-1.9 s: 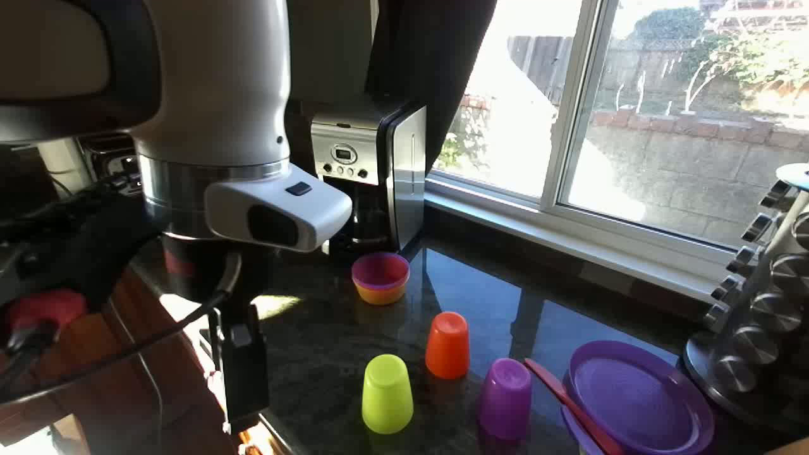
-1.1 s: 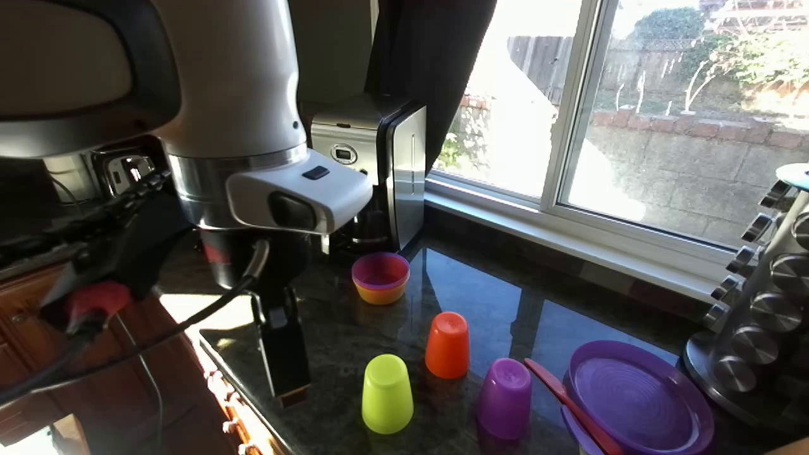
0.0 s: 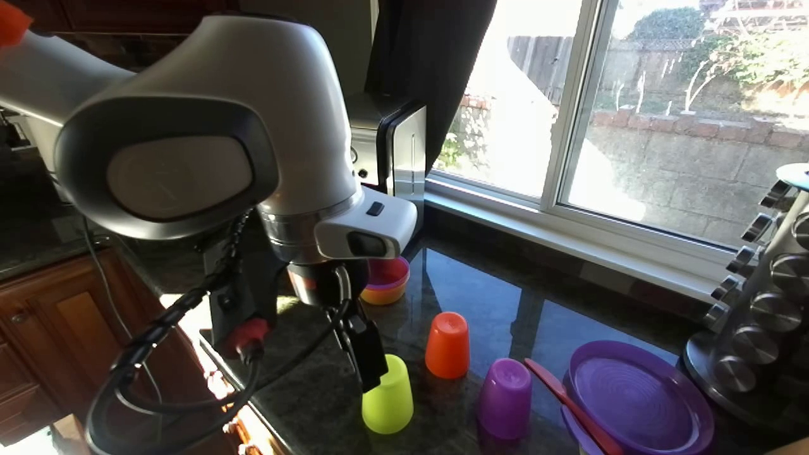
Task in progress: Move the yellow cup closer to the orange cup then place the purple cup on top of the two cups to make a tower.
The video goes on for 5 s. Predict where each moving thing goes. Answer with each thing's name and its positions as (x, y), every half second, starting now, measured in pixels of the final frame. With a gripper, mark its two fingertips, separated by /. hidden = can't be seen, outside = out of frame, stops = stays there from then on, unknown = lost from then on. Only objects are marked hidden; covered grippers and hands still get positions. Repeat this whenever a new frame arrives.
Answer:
yellow cup: (387, 394) (387, 394) (387, 394) (386, 390) (384, 375) (380, 360) (376, 346) stops
gripper: (372, 384)/(343, 335) (390, 381)/(361, 335) (398, 384)/(369, 341) (405, 389)/(380, 355) (406, 377)/(384, 350) (401, 356)/(383, 329) (396, 349)/(382, 322) (400, 343)/(385, 305) (427, 358)/(412, 317) (462, 349)/(441, 308) (466, 337)/(442, 299)

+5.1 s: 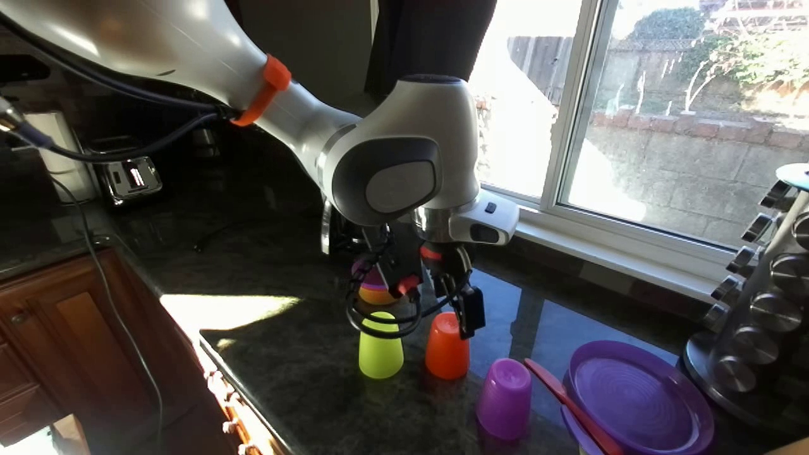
orange cup: (446, 345) (446, 345) (441, 341) (435, 340) (429, 341) (432, 345) stops
purple cup: (504, 399) (504, 399) (504, 399) (504, 399) (504, 399) (504, 399) (504, 399) (504, 399) (504, 399) (505, 397) (501, 380)
gripper: (467, 335)/(443, 297) (466, 335)/(441, 301) (457, 340)/(438, 315) (449, 337)/(429, 315) (443, 339)/(423, 316) (445, 346)/(420, 312) (473, 376)/(452, 328) (502, 407)/(483, 347) (512, 406)/(492, 347) (514, 401)/(497, 352) (517, 392)/(503, 355)

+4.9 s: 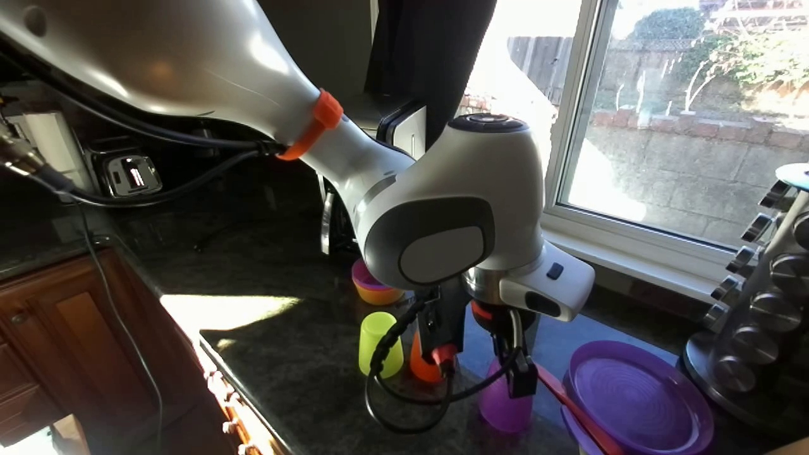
purple cup: (507, 393) (484, 343) (461, 292) (425, 275) (409, 283) (406, 293) (407, 301) stops
gripper: (516, 393)/(502, 356) (519, 364)/(499, 330) (477, 285)/(449, 264) (433, 261)/(401, 247) (426, 271)/(391, 259) (418, 286)/(384, 273) (423, 292)/(390, 279) (428, 293)/(394, 281) (432, 293)/(388, 278) (433, 290)/(381, 272) (431, 263)/(374, 247)

